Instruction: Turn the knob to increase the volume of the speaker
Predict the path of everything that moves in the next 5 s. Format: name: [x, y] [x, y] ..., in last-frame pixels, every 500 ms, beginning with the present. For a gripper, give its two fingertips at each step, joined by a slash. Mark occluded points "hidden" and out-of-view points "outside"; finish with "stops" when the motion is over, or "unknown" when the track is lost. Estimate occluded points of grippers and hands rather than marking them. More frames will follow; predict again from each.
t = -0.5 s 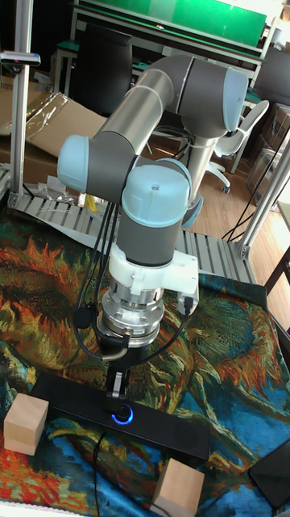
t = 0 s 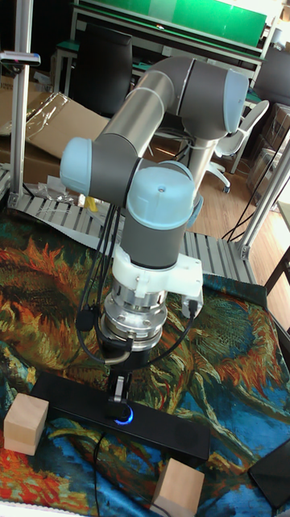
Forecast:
black two-finger gripper: [115, 418]/[120, 404] [117, 419]/[122, 406] [120, 421]/[124, 409] [122, 421]/[125, 410] [122, 421]/[126, 411] [122, 421]/[126, 411] [121, 421]/[125, 411] [120, 421]/[124, 411] [119, 421]/[124, 412] stops

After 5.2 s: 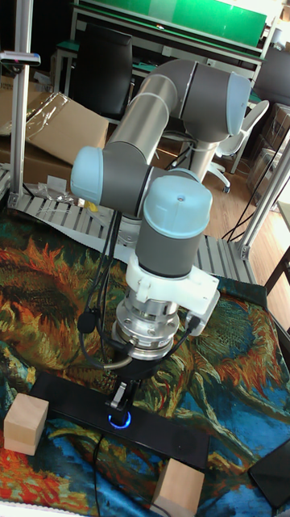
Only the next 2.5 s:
black speaker with blue-lit knob: [119, 420] [116, 422] stops
black two-finger gripper: [116, 422]/[123, 413] [116, 416]/[123, 408] [115, 409]/[122, 403] [114, 402]/[122, 397] [113, 395]/[121, 392] [112, 391]/[119, 389]

